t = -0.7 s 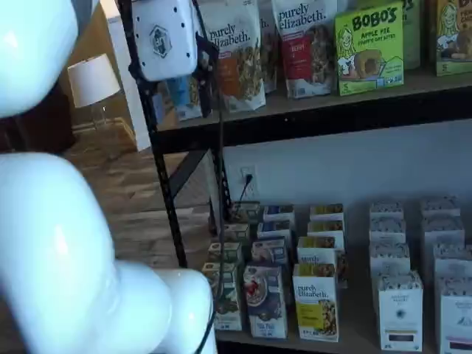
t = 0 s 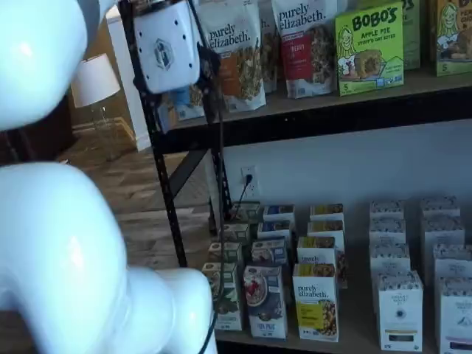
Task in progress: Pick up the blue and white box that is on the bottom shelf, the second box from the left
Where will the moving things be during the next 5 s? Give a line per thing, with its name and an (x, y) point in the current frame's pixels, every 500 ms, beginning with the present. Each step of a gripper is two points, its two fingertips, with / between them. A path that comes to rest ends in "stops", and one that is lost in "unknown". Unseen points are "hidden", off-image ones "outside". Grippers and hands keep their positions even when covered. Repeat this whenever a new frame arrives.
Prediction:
gripper: (167, 128)/(208, 120) (174, 155)/(214, 150) (183, 187)/(221, 186) (189, 213)/(225, 212) (193, 239)/(227, 240) (196, 264)/(228, 265) (202, 288)/(233, 288) (206, 307)/(237, 308) (211, 312)/(241, 312) (218, 304)/(247, 305) (225, 296)/(253, 297)

